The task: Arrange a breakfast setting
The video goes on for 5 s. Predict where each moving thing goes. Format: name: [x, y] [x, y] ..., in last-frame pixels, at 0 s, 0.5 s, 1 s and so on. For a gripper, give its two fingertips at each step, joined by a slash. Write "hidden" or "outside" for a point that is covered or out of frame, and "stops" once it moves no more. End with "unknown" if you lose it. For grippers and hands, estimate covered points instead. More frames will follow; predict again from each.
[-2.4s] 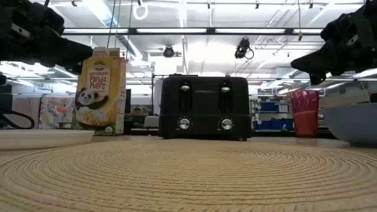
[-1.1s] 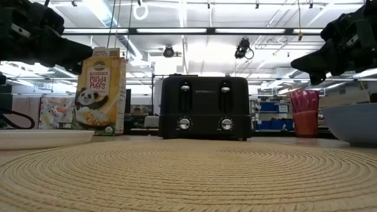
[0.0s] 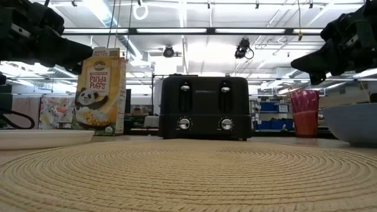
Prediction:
blue bowl: [364, 125] [364, 125] [364, 125] [364, 125] [364, 125] [364, 125] [364, 125] [361, 122] [315, 76] [267, 49] [211, 75]
robot's left gripper: [94, 53]/[91, 51] [94, 53]/[91, 51] [94, 53]/[91, 51] [94, 53]/[91, 51] [94, 53]/[91, 51] [94, 53]/[91, 51] [95, 40]/[92, 36] [94, 9]/[92, 3] outside outside outside
robot's right gripper: [290, 65]/[289, 66] [290, 65]/[289, 66] [288, 60]/[287, 61] [285, 22]/[285, 23] outside [337, 32]/[340, 34] [347, 94]/[361, 96] [342, 124]/[352, 124] [333, 107]/[333, 107] [281, 14]/[281, 15] [240, 68]/[240, 68]

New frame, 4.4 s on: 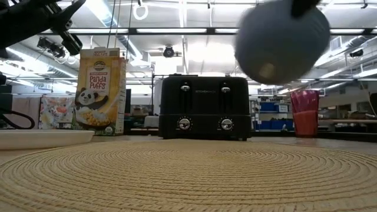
blue bowl: [282, 42] [226, 68] [197, 97] [205, 116] [206, 116] [206, 116] [204, 117] [208, 118] [212, 119] stops
round woven placemat: [191, 173] [191, 173] [191, 173] [191, 173] [191, 173] [191, 173] [190, 173] [206, 167] [220, 162] stops
robot's left gripper: outside outside outside outside [91, 2]/outside outside outside outside outside outside outside
robot's right gripper: [292, 21]/[292, 21] [236, 45]/[236, 45] [259, 118]/[258, 118] [271, 117]/[258, 116] [291, 23]/[272, 38] [331, 132]/[310, 134] [309, 159]/[296, 157] [300, 158]/[288, 155] [295, 133]/[285, 131] [258, 24]/[255, 30] outside

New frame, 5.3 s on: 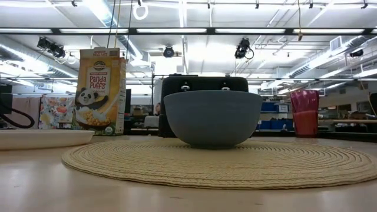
Panda Puffs cereal box: [100, 92] [100, 92] [100, 92] [100, 92] [98, 92] [95, 85] [106, 55] [117, 25] [131, 12] [144, 3] [156, 1]
robot's left gripper: outside [141, 14]/[149, 4] [113, 32]/[115, 29] [112, 56]/[111, 55] [105, 66]/[102, 66] [98, 72]/[98, 72] [99, 44]/[99, 44] outside outside outside outside
robot's right gripper: outside outside outside outside outside outside outside outside/[257, 1] [212, 4]/[215, 30] [196, 3]/[194, 29] outside/[185, 3]

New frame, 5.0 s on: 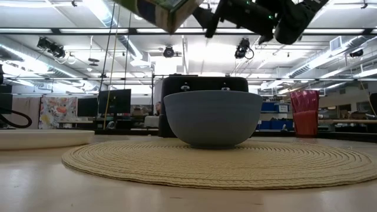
Panda Puffs cereal box: [156, 1] [168, 1] [188, 1] [209, 1] [237, 14] [265, 27] [289, 37] [295, 33] [301, 26] [300, 37] [297, 42]
robot's right gripper: outside/[185, 3] outside outside outside outside outside/[306, 10] [320, 2]/[300, 22] outside/[310, 17] outside/[324, 15] [335, 8]/[318, 27] [332, 11]/[315, 30]

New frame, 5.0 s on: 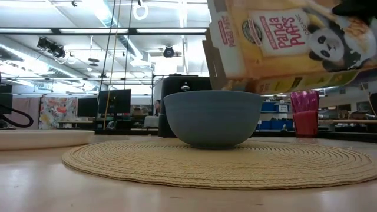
Panda Puffs cereal box: [297, 42] [297, 41] [297, 39] [296, 38] [301, 29] [306, 21] [306, 9] [348, 2] hidden hidden hidden
robot's right gripper: [332, 11]/[315, 30] [333, 7]/[315, 26] [334, 7]/[316, 27] [332, 5]/[314, 25] [336, 3]/[317, 23] outside/[325, 13] outside outside outside outside outside

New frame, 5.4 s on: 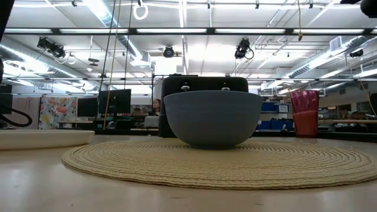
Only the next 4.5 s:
Panda Puffs cereal box: hidden hidden hidden hidden hidden hidden hidden [111, 64] [100, 74] [89, 84]
robot's left gripper: outside outside outside outside outside outside outside [111, 46]/[120, 46] [95, 67]/[105, 68] [88, 69]/[98, 70]

